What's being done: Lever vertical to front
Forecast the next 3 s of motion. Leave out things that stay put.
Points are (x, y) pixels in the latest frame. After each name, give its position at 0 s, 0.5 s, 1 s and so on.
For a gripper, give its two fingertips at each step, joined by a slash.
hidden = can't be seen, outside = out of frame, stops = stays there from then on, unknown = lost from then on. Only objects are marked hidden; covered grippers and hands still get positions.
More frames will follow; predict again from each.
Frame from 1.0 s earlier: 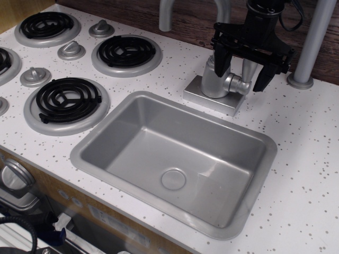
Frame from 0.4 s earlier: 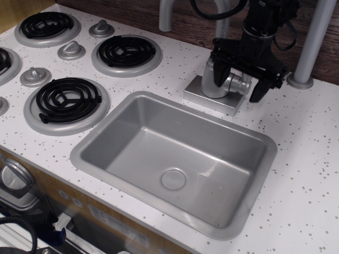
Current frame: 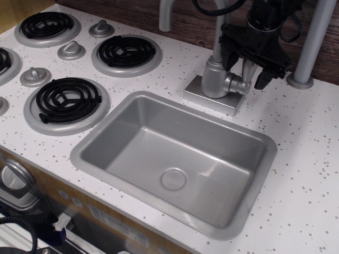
silver faucet lever: (247, 72) (247, 72) (247, 74) (242, 81) (242, 84) (240, 88) (238, 93)
black robot gripper: (227, 70)/(258, 89) (240, 60)/(263, 74) (243, 59)/(260, 68) (235, 74)/(252, 82) (233, 78)/(250, 86) (230, 89)/(247, 94) (228, 99)/(244, 103)

